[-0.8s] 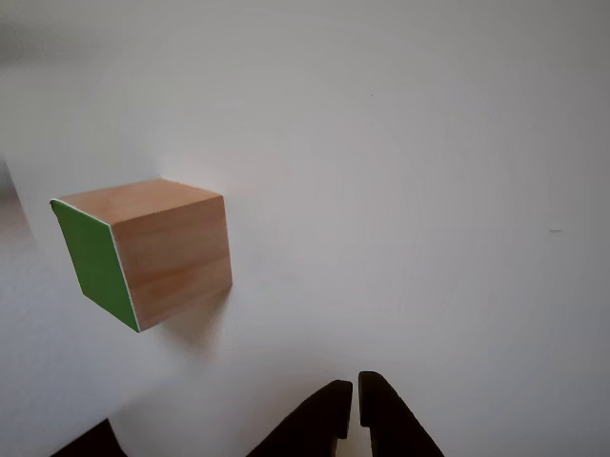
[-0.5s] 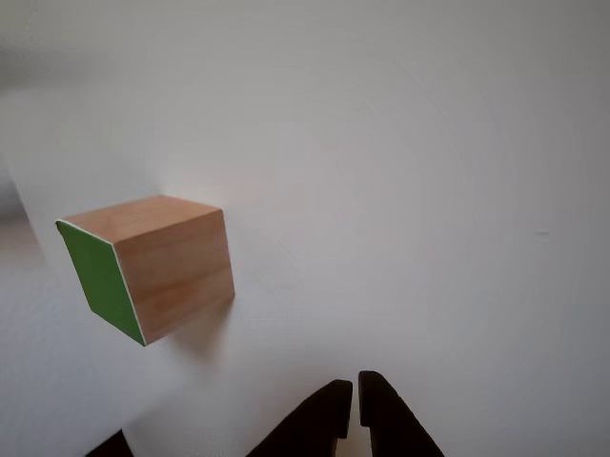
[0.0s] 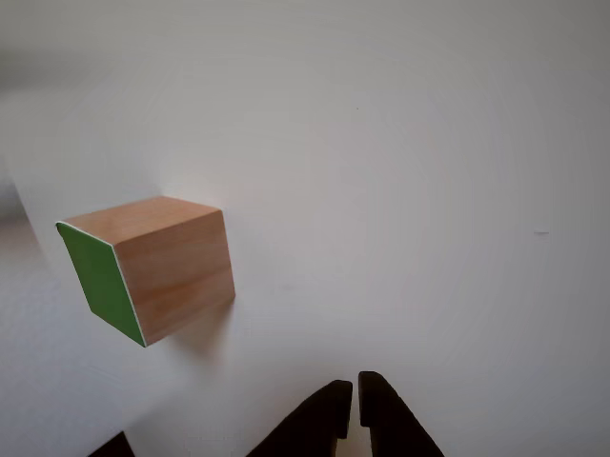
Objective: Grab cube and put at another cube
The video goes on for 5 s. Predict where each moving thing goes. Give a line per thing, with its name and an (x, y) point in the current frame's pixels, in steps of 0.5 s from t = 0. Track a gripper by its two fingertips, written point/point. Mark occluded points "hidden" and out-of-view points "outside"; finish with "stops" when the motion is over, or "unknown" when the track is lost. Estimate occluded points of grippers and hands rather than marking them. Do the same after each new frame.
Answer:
wooden cube with green top: (153, 267) (259, 233) (327, 215) (259, 268) (220, 332) (217, 402) (250, 432) (257, 432) stops
black robot gripper: (345, 382)/(366, 372) (243, 375)/(367, 369) (147, 372)/(367, 366) (98, 380)/(368, 366) (89, 383)/(368, 366) (89, 383)/(368, 366) (131, 375)/(368, 366) (141, 374)/(368, 366) stops

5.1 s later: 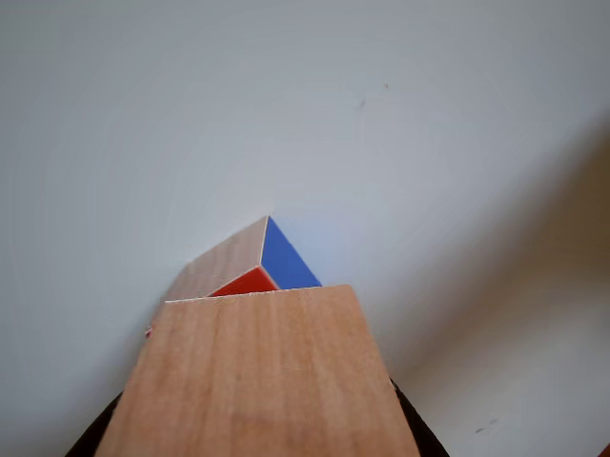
wooden cube with green top: (259, 432) (259, 432) (259, 432) (266, 372) (273, 312) (279, 252) (261, 321) (242, 389) (223, 455) (178, 455) (151, 455)
black robot gripper: (146, 373)/(368, 366) (146, 373)/(368, 366) (146, 373)/(368, 366) (129, 376)/(368, 365) (112, 378)/(368, 365) (94, 381)/(368, 365) (178, 381)/(367, 367) (261, 381)/(367, 370) (345, 382)/(366, 372) stops

